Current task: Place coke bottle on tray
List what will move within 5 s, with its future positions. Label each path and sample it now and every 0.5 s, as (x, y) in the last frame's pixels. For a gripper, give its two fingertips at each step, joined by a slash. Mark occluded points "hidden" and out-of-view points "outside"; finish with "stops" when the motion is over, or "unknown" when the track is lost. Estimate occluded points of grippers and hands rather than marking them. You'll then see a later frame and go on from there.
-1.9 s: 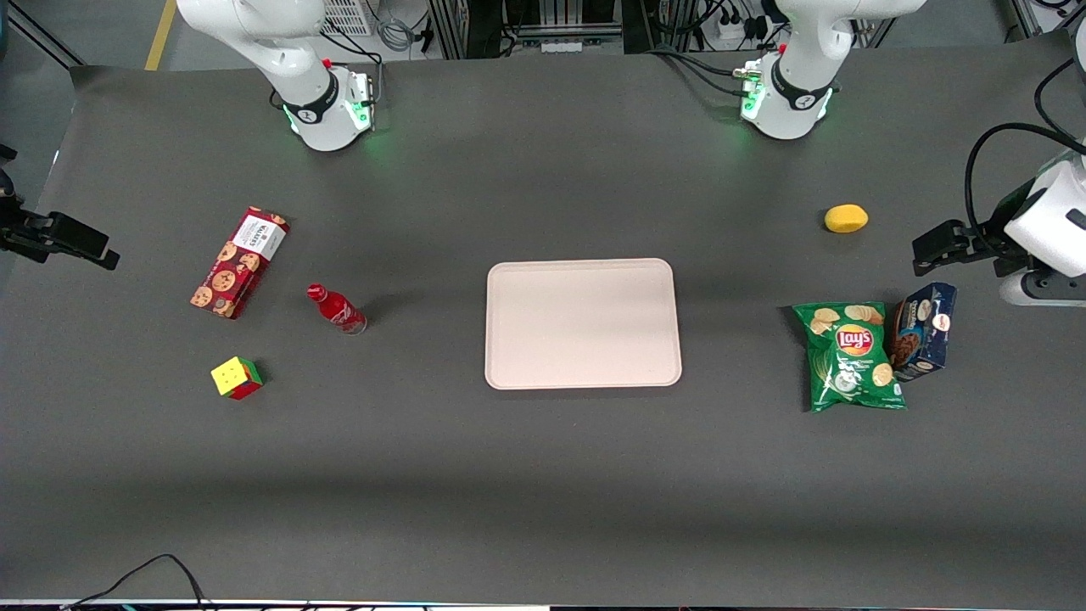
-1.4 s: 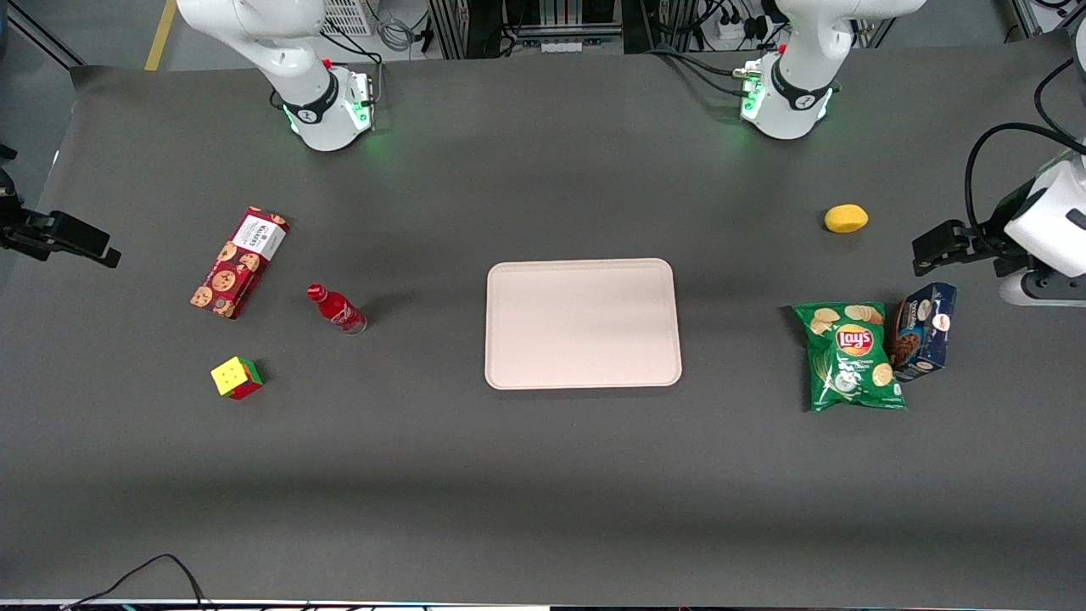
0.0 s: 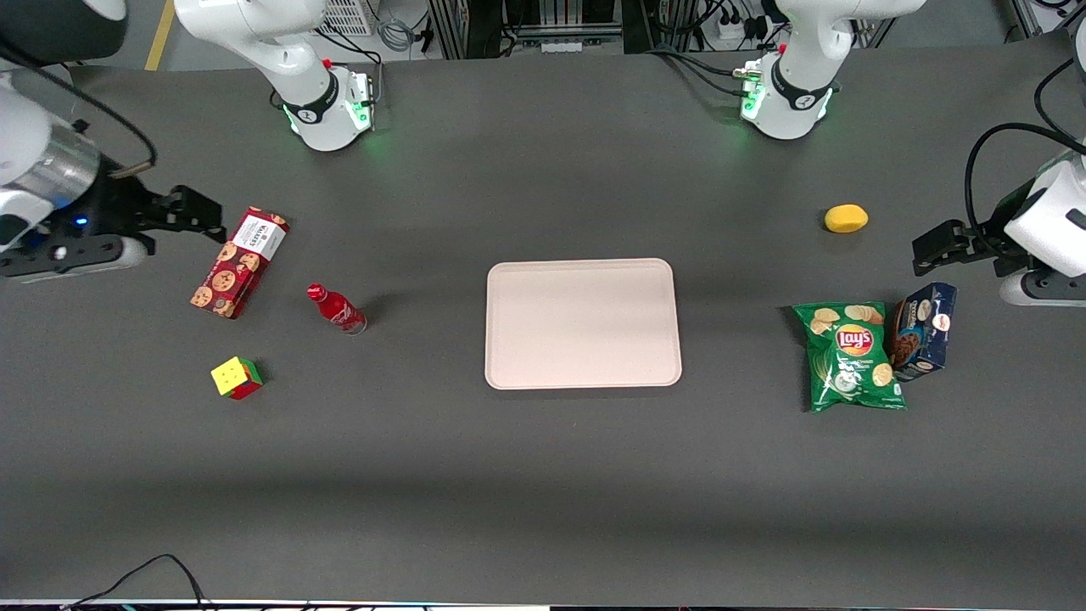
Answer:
red coke bottle: (339, 311) (339, 311) (339, 311) (339, 311) (339, 311) (339, 311) (339, 311) (339, 311) (339, 311) (330, 308) (269, 273)
gripper: (159, 248)/(224, 237) (217, 267)/(277, 259) (267, 298)/(319, 291) (288, 300)/(337, 291) (293, 304)/(340, 296) (301, 311)/(347, 303) (304, 304)/(349, 296) (307, 302)/(349, 295) (319, 305)/(339, 301) (311, 304)/(331, 300) (232, 265)/(258, 260)

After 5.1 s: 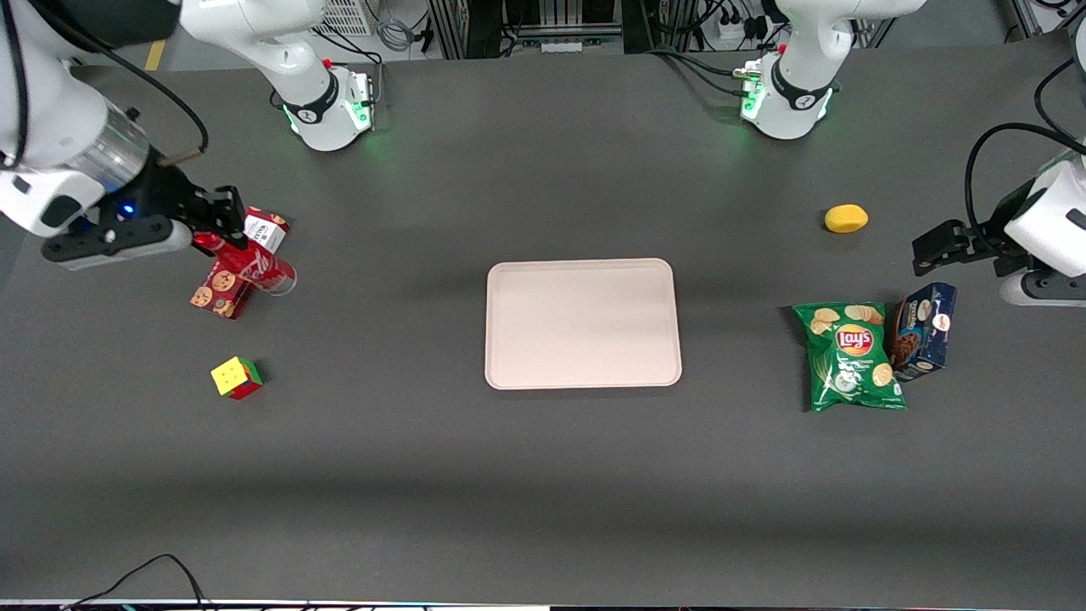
red coke bottle: (253, 263) (324, 251) (464, 256) (498, 308) (508, 325) stops
gripper: (216, 251)/(244, 245) (292, 233)/(319, 230) (446, 236)/(472, 235) (483, 301)/(506, 301) (494, 318)/(516, 319) (499, 326)/(520, 326) (499, 326)/(521, 327) (486, 324)/(535, 325) (486, 326)/(537, 328) (376, 299)/(439, 299) (216, 278)/(279, 286)

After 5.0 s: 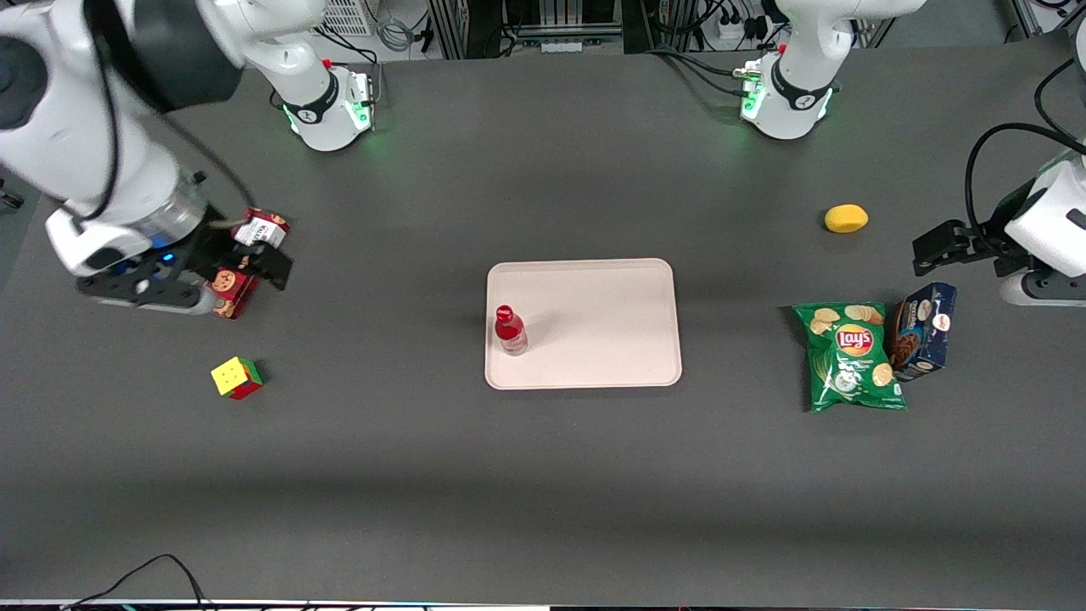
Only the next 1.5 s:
gripper: (219, 277)/(282, 284) (162, 270)/(219, 283) (118, 262)/(170, 277) (117, 263)/(168, 279)

